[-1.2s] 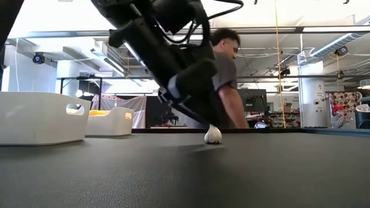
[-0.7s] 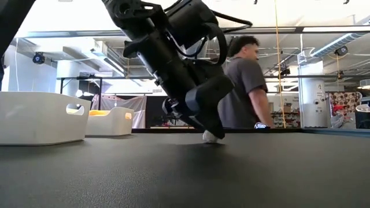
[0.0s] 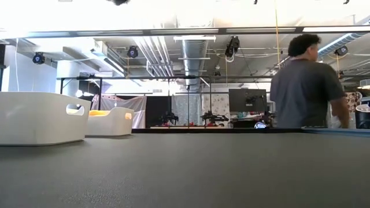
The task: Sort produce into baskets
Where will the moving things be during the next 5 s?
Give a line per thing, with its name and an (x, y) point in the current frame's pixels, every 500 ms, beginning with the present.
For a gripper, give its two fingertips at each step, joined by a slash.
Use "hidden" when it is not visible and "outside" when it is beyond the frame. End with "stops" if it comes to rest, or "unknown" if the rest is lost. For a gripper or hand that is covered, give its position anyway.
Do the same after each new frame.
left gripper: outside outside outside (95, 27)/(92, 27) (119, 26)/(117, 30) (134, 30)/(133, 34) (133, 36)/(131, 37) (125, 41)/(124, 42) (116, 52)/(115, 54) (106, 61)/(104, 62) (102, 62)/(101, 64)
right gripper: outside outside outside outside (236, 3)/(245, 0) (254, 9)/(263, 3) (283, 19)/(293, 7) (291, 21)/(307, 6) (292, 30)/(311, 14) (291, 35)/(309, 18) (291, 35)/(309, 18)

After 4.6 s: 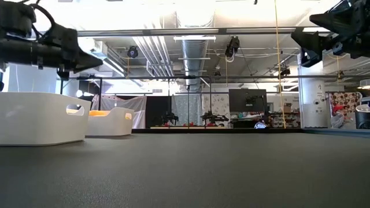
left gripper: (103, 62)/(102, 64) (102, 62)/(101, 64) (102, 63)/(102, 65) (103, 66)/(98, 70) (104, 68)/(95, 75) (102, 64)/(101, 65) stops
right gripper: (291, 35)/(309, 18) (291, 35)/(309, 18) (291, 35)/(309, 18) (298, 33)/(321, 15) (305, 31)/(334, 12) (304, 34)/(332, 14) (287, 49)/(301, 33) (287, 49)/(301, 33) (287, 49)/(301, 33) (287, 50)/(301, 35) (287, 53)/(301, 38)

